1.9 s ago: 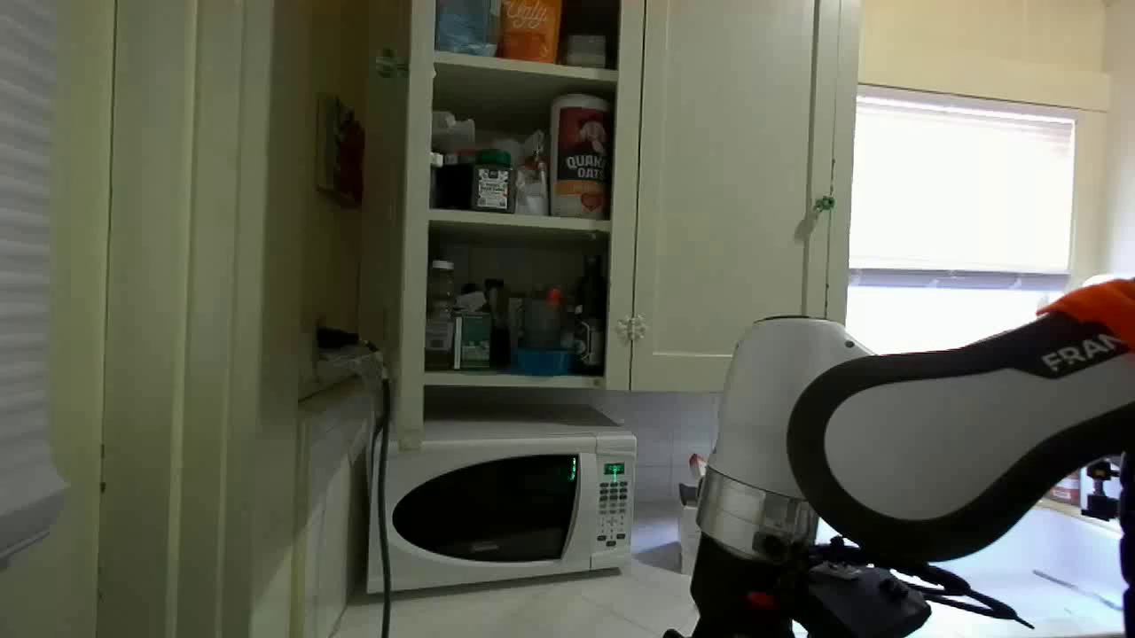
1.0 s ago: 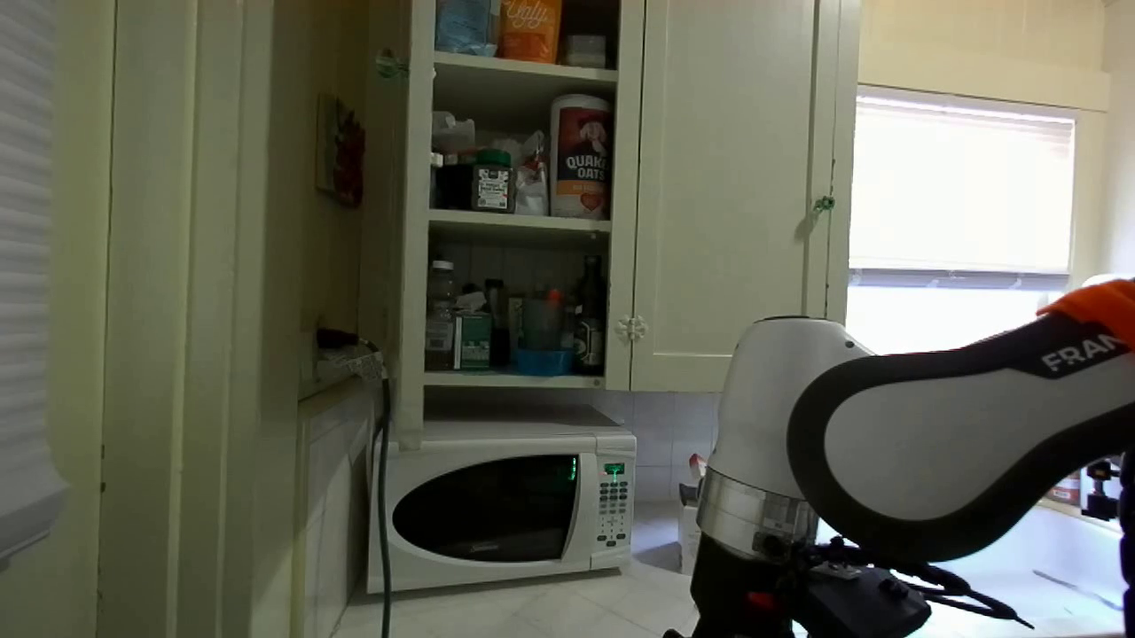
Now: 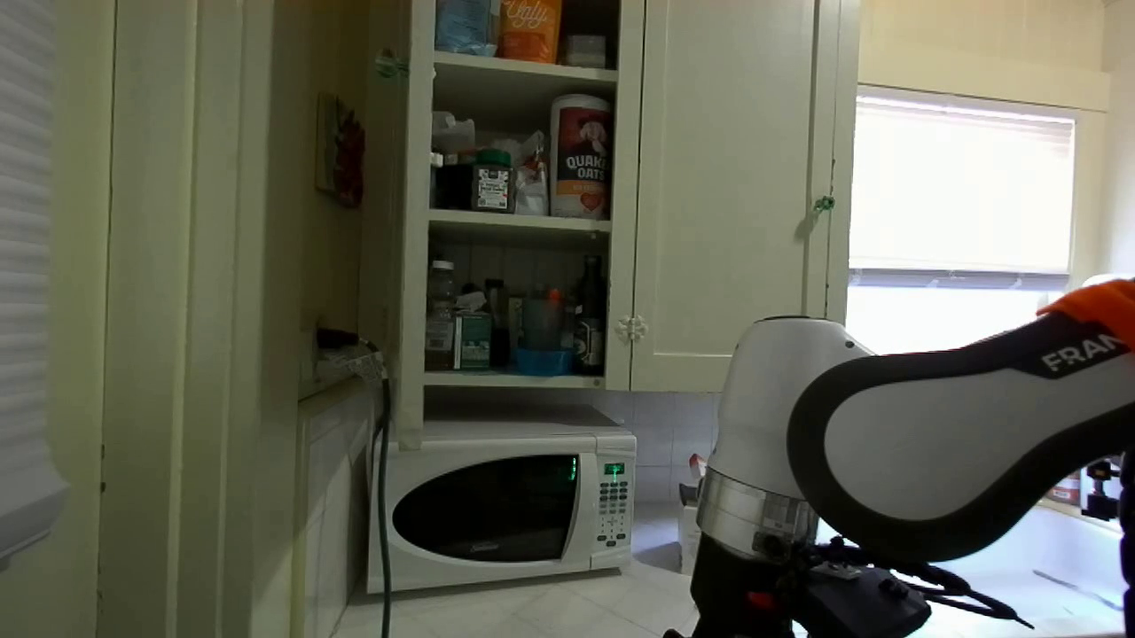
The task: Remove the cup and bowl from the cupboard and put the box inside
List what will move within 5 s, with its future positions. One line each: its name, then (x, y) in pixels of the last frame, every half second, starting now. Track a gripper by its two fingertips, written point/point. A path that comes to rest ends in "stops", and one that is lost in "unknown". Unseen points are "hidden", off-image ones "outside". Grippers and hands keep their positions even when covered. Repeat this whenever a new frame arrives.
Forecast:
gripper: outside outside outside (663, 500)/(627, 532) (630, 377)/(600, 405) (622, 371)/(593, 400) (590, 333)/(572, 369) (555, 329)/(543, 368) (538, 331)/(525, 370) (535, 341)/(523, 373) (533, 355)/(527, 367)

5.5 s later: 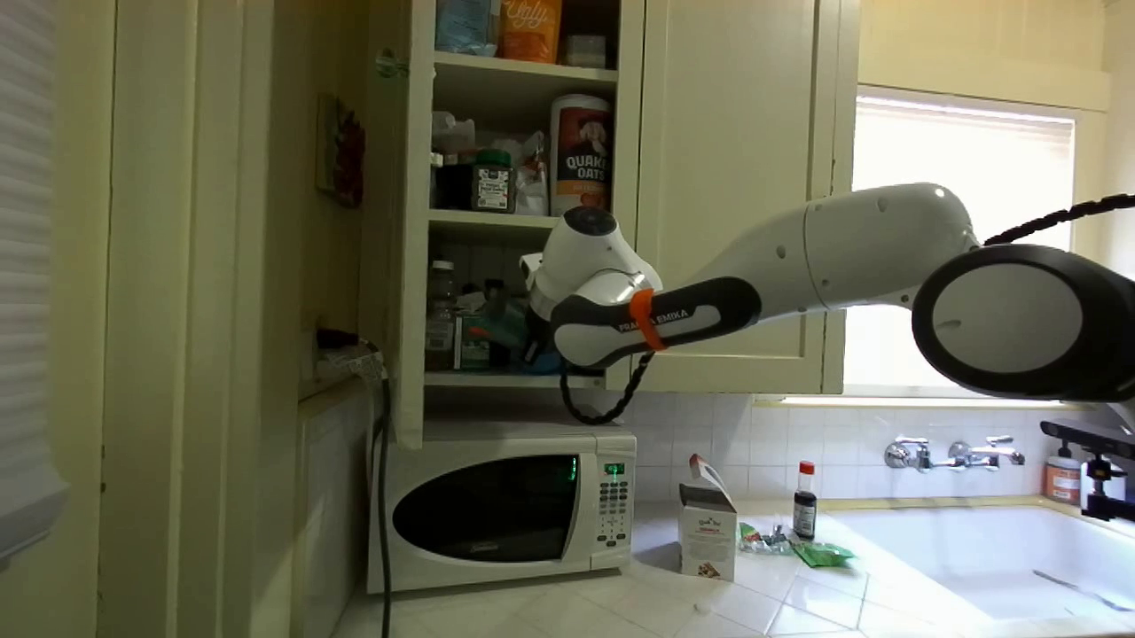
blue bowl: (541, 356) (537, 336) (539, 323) (565, 344) (600, 393) (636, 440) (677, 476) (718, 512) (751, 539) (770, 554) (789, 569)
translucent teal cup: (516, 331) (515, 307) (520, 288) (541, 306) (574, 353) (599, 390) hidden hidden hidden hidden (764, 528)
orange utensil: (504, 342) (499, 317) (506, 298) (525, 315) (560, 361) (595, 404) (636, 440) (676, 475) (709, 503) (728, 519) (748, 536)
gripper: (530, 359)/(530, 360) (520, 337)/(518, 338) (521, 323)/(520, 324) (542, 339)/(541, 340) (567, 381)/(565, 382) (606, 441)/(604, 441) (666, 485)/(663, 486) (700, 520)/(697, 521) (701, 524)/(699, 524) (732, 556)/(729, 557) (762, 576)/(761, 577)

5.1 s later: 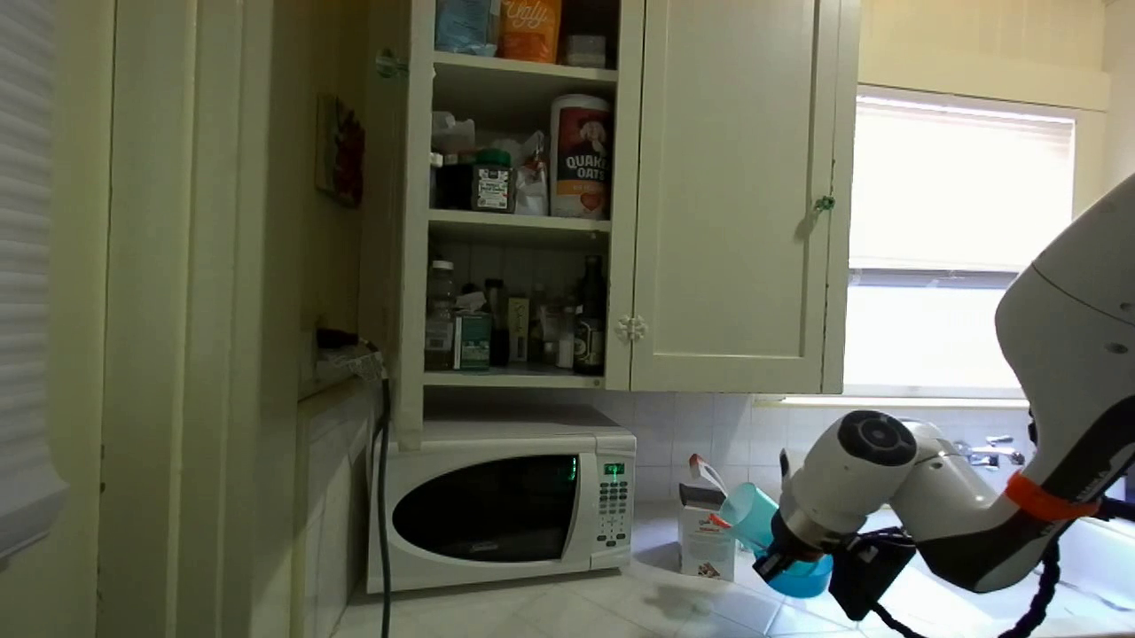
blue bowl: (794, 572) (816, 574) (841, 579) (882, 596) (908, 598) stops
translucent teal cup: (764, 528) (786, 532) (810, 538) (847, 554) (877, 553) (879, 551) (887, 550) stops
orange utensil: (754, 541) (776, 544) (800, 551) (839, 571) (867, 564) (868, 559) (879, 556) stops
gripper: (766, 572)/(764, 574) (799, 573)/(797, 574) (815, 580)/(813, 582) (859, 599)/(858, 601) (881, 592)/(879, 593) (870, 586)/(848, 592) (892, 514)/(847, 527) (820, 511)/(784, 532) (778, 495)/(745, 519) (747, 491)/(721, 521) (741, 475)/(723, 509)

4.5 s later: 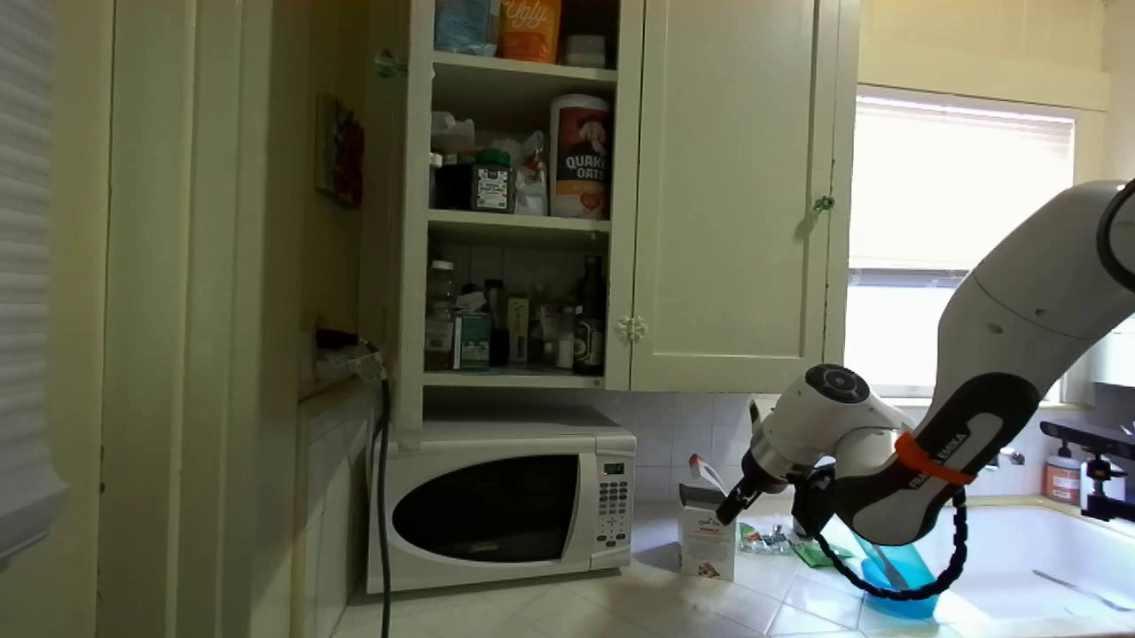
white and orange cardboard box: (708, 530) (708, 530) (708, 530) (708, 530) (708, 530) (708, 530) (710, 530) (713, 530) (716, 530) (723, 526) (740, 502)
gripper: (749, 491)/(722, 519) (741, 479)/(723, 513) (730, 462)/(717, 499) (718, 498)/(710, 540) (702, 486)/(694, 528) (688, 497)/(683, 541) (695, 494)/(687, 537) (697, 505)/(692, 530) (698, 511)/(696, 517) (706, 515)/(706, 517) (731, 491)/(730, 493)

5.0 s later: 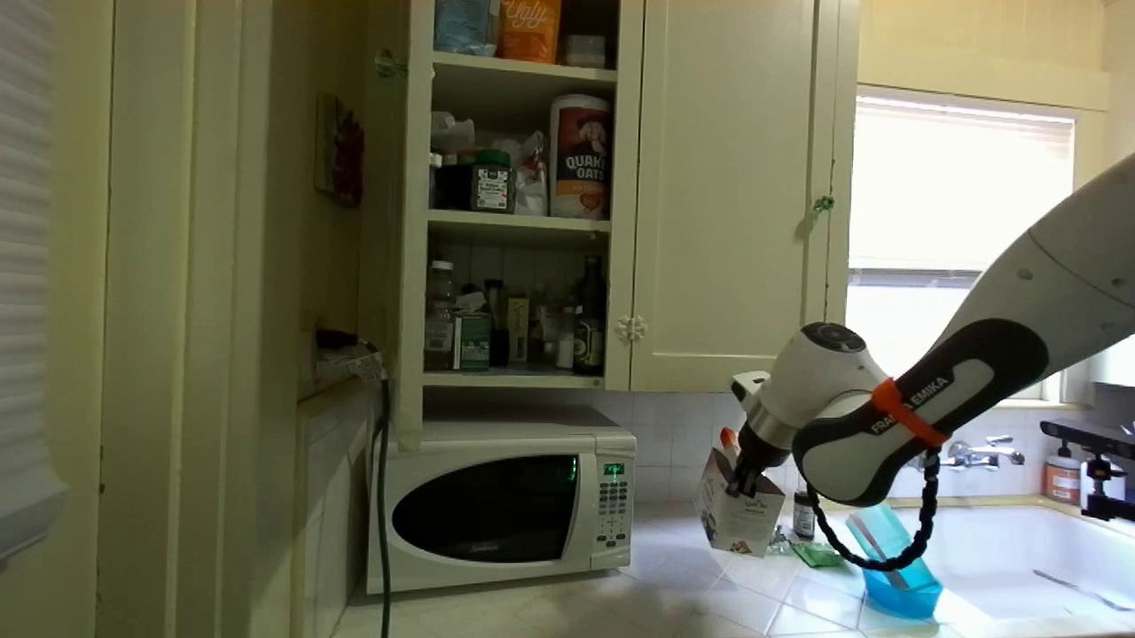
white and orange cardboard box: (740, 502) (740, 453) (734, 402) (691, 351) (678, 364) (642, 357) (607, 349) (600, 357) (584, 342) (573, 339) (563, 335)
gripper: (731, 491)/(730, 493) (715, 481)/(715, 483) (752, 379)/(753, 380) (704, 328)/(705, 330) (688, 352)/(688, 354) (625, 352)/(625, 353) (620, 329)/(621, 330) (607, 337)/(608, 338) (584, 322)/(585, 323) (565, 306)/(565, 307) (560, 312)/(560, 313)

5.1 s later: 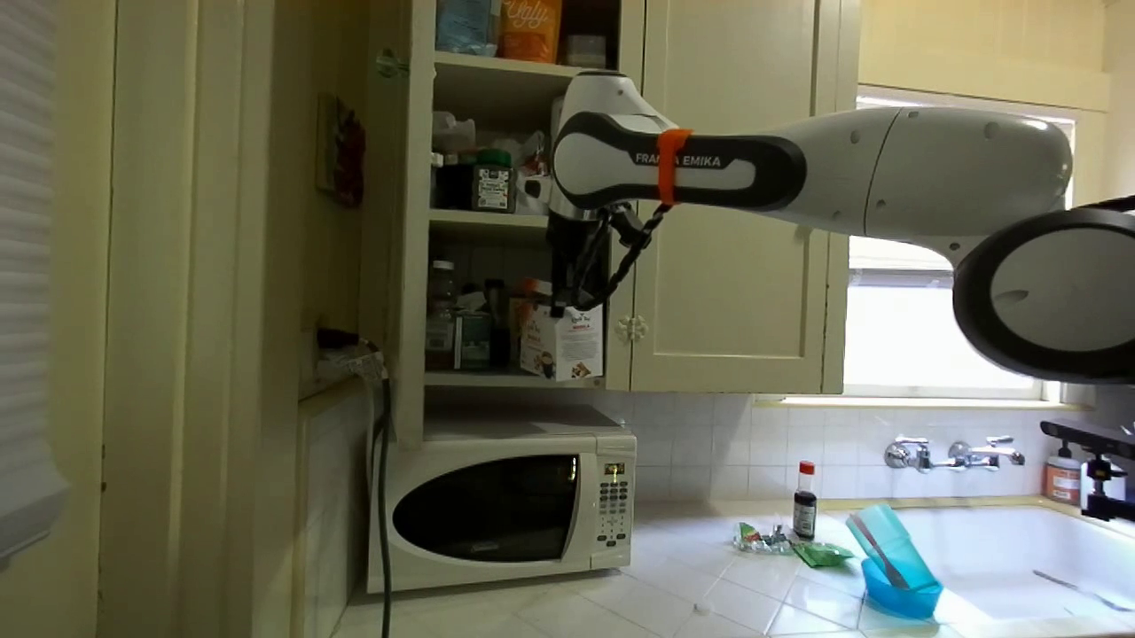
gripper: (559, 313)/(559, 314) (555, 311)/(555, 312) (532, 320)/(532, 321) (537, 312)/(536, 314) (546, 291)/(542, 312) (541, 283)/(538, 315) (528, 295)/(539, 325) (545, 319)/(563, 342) (569, 325)/(567, 347) (578, 331)/(566, 352) (568, 343)/(545, 363)

